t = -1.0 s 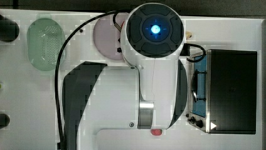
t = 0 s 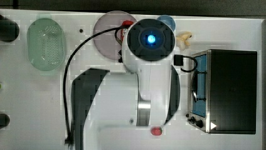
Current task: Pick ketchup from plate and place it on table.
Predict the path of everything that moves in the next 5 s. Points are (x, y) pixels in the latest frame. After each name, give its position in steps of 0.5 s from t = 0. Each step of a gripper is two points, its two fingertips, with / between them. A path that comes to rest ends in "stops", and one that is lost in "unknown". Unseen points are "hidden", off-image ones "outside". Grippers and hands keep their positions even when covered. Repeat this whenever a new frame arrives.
red ketchup bottle: (126, 34) (126, 34) hidden hidden hidden hidden hidden hidden hidden hidden (145, 80)
gripper: (147, 80)/(129, 61) (142, 71)/(126, 57) (139, 61)/(121, 51) (138, 50)/(120, 45) (139, 47)/(123, 46) (137, 43)/(121, 42) (135, 40)/(123, 39) (135, 40)/(122, 39) (142, 43)/(126, 41) (154, 64)/(137, 61) (152, 89)/(139, 85)

